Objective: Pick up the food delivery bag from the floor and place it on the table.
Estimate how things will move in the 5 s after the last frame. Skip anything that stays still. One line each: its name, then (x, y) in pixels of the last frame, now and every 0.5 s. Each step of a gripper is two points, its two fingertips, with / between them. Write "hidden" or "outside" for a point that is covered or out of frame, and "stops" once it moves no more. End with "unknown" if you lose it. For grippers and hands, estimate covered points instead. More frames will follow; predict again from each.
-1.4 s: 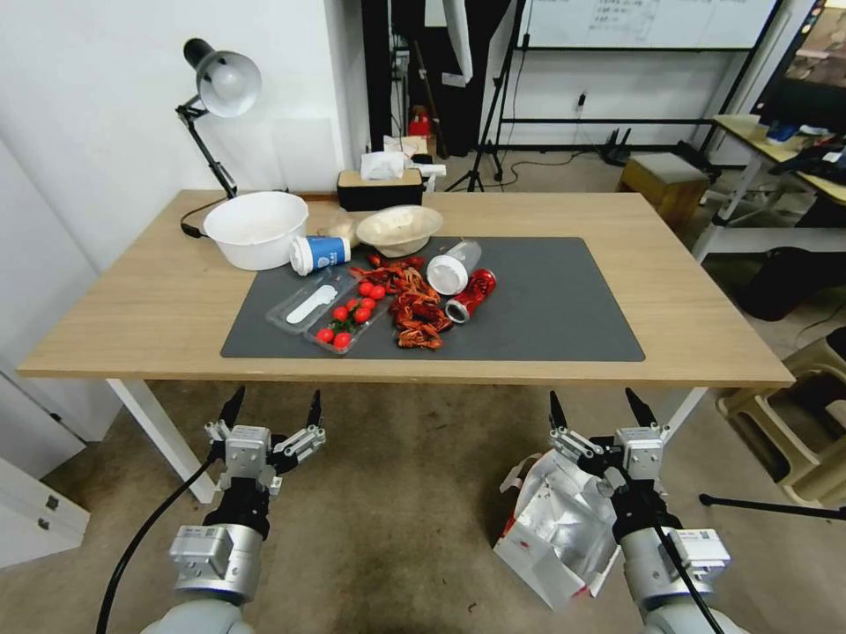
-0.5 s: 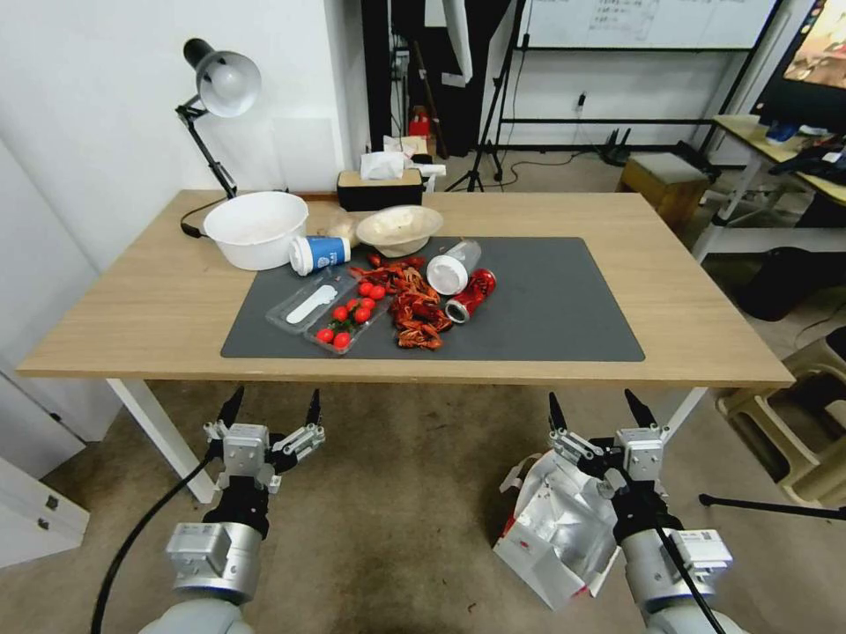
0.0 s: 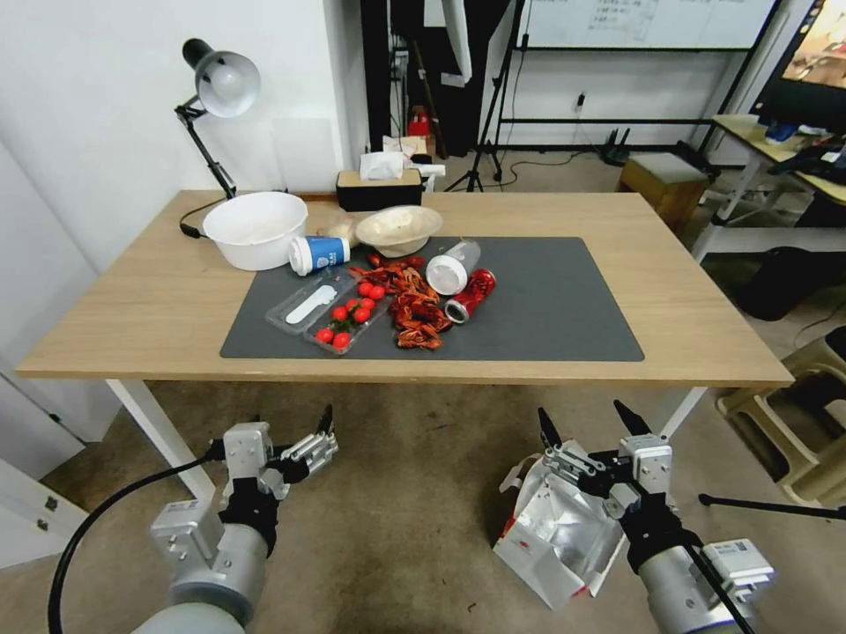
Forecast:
white and red food delivery bag: (566, 526) (566, 526) (566, 526) (566, 525) (569, 521) (572, 518) (575, 515) (577, 511) (581, 508) (585, 504) (589, 500)
robot's left gripper: (262, 419)/(332, 409) (260, 421)/(330, 410) (258, 418)/(328, 406) (251, 412)/(321, 399) (253, 417)/(322, 403) (252, 415)/(322, 402) (251, 412)/(321, 399) stops

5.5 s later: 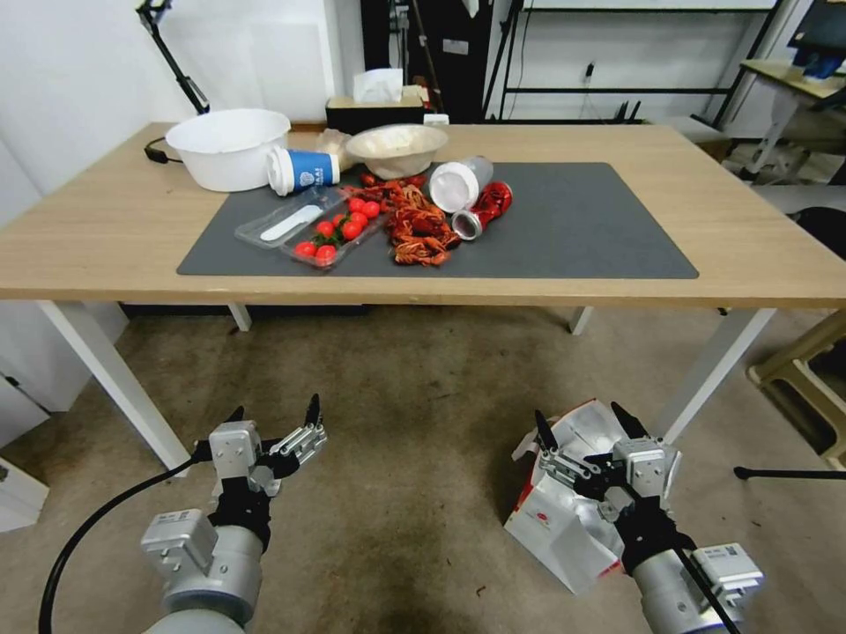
white and red food delivery bag: (592, 495) (595, 491) (598, 486) (601, 482) (605, 478) (609, 474) (613, 470) (617, 465) (619, 462) stops
robot's right gripper: (613, 405)/(540, 413) (611, 406)/(538, 414) (609, 407)/(536, 415) (608, 408)/(535, 418) (605, 411)/(534, 420) (605, 413)/(534, 422) (606, 412)/(535, 421) (608, 412)/(537, 421) (608, 413)/(537, 422) (608, 413)/(537, 423) (628, 410)/(556, 418)

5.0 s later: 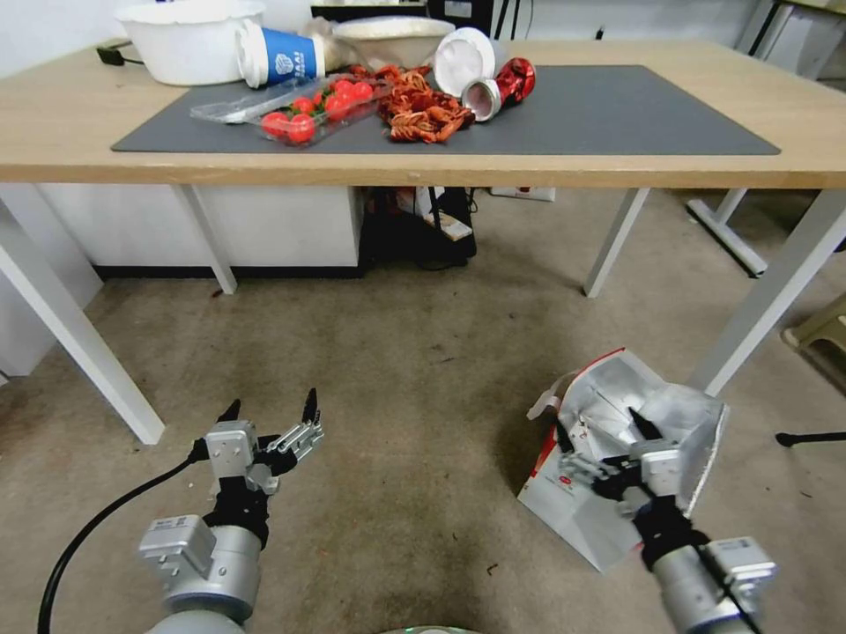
white and red food delivery bag: (621, 460) (621, 460) (621, 460) (621, 460) (621, 460) (621, 459) (621, 457) (619, 453) (607, 448) (544, 478) (545, 505)
robot's left gripper: (243, 401)/(316, 390) (244, 402)/(317, 391) (240, 403)/(313, 392) (235, 406)/(308, 393) (232, 407)/(306, 395) (232, 406)/(306, 394) (231, 405)/(306, 393) (229, 406)/(305, 394) (228, 405)/(303, 392) stops
robot's right gripper: (628, 410)/(556, 418) (773, 409)/(691, 405) (780, 403)/(703, 395) (754, 421)/(684, 414) (735, 434)/(676, 426) (711, 430)/(690, 427) (697, 423)/(697, 423) (677, 389)/(676, 389) (618, 345)/(618, 345) (600, 343)/(600, 343) (586, 384)/(586, 384)

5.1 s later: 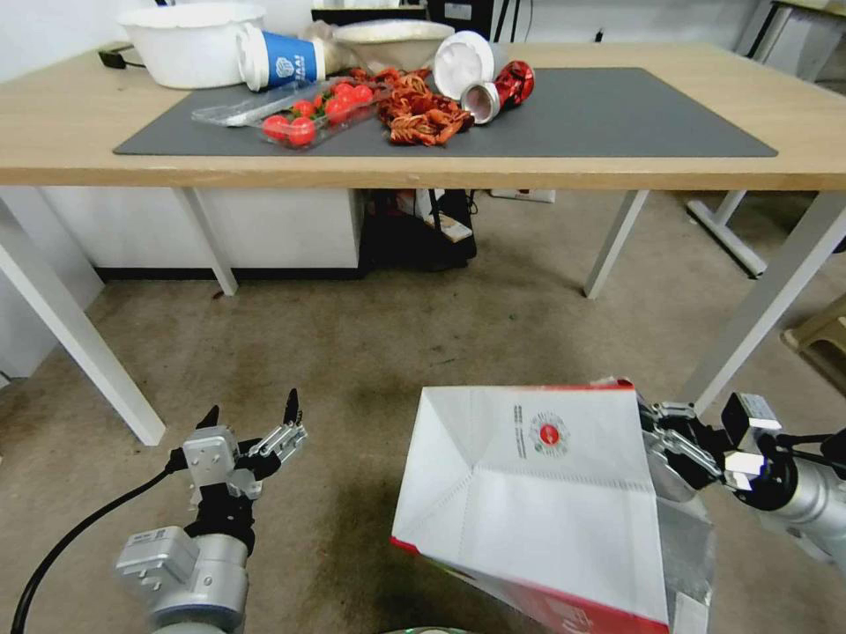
white and red food delivery bag: (549, 510) (552, 523) (555, 535) (558, 545) (558, 542) (560, 538) stops
robot's right gripper: (595, 396)/(595, 396) (621, 440)/(621, 441) (621, 443)/(622, 444) (621, 445)/(621, 446) (622, 447)/(622, 448) (627, 439)/(627, 439) stops

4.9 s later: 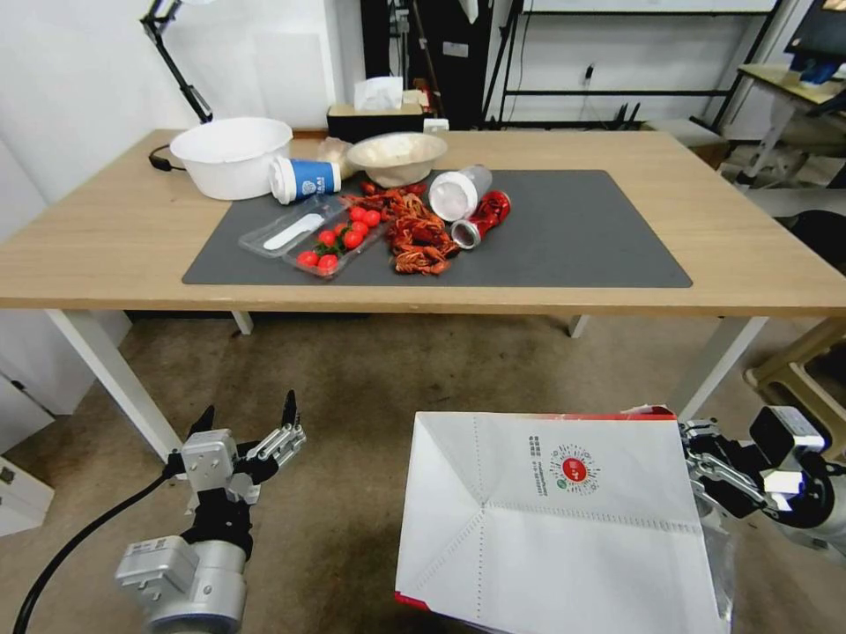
white and red food delivery bag: (559, 534) (563, 536) (562, 536) (561, 536) (560, 537) (560, 537) (560, 537) (562, 538) (563, 539) (588, 504) (619, 460)
robot's right gripper: (628, 433)/(628, 433) (630, 434)/(630, 435) (631, 433)/(631, 434) (629, 434)/(629, 435) (628, 436)/(628, 436) (628, 438)/(629, 438) (631, 438)/(631, 438) (633, 436)/(633, 437) (633, 436)/(633, 437) (633, 435)/(633, 436) (668, 391)/(668, 392)

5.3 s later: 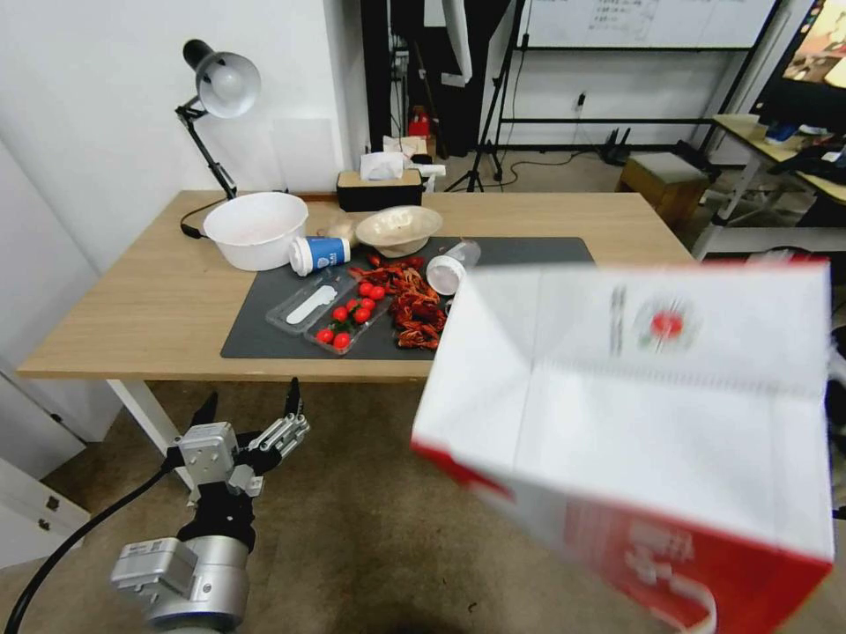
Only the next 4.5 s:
white and red food delivery bag: (637, 433) (655, 365) (673, 297) (675, 256) (660, 254) (656, 252) (653, 247) (637, 231) (624, 232) (612, 233)
robot's right gripper: (740, 296)/(740, 296) (823, 128)/(823, 128) (820, 167)/(820, 167) (782, 174)/(782, 174) (764, 170)/(764, 170) (758, 167)/(758, 167) (757, 169)/(753, 162) (774, 168)/(752, 140) (770, 191)/(739, 159) (754, 207)/(712, 188)

